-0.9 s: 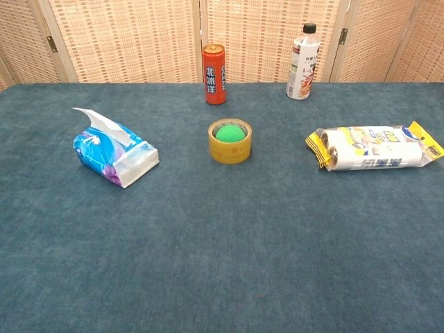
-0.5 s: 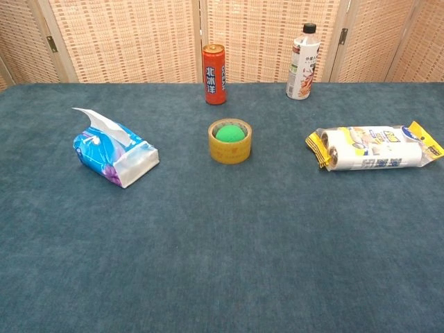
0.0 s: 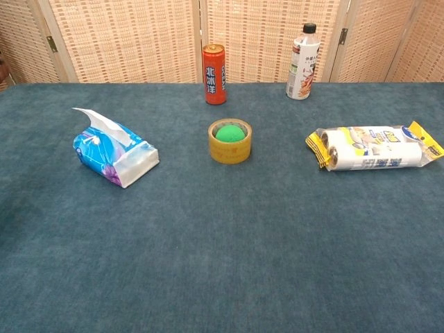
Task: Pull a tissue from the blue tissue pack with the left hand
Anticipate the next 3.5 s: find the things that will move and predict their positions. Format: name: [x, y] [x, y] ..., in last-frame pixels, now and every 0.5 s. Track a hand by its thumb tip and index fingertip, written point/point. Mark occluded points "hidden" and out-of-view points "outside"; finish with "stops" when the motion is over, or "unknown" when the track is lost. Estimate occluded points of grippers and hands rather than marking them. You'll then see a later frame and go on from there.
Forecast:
white tissue: [108, 127] [108, 127] [108, 127] [108, 129] [102, 114] [58, 40] [15, 127] [14, 222]
left robot hand: outside [85, 135]/[112, 101] [110, 133]/[132, 109] [105, 129]/[111, 127] [94, 80]/[101, 74] outside outside outside

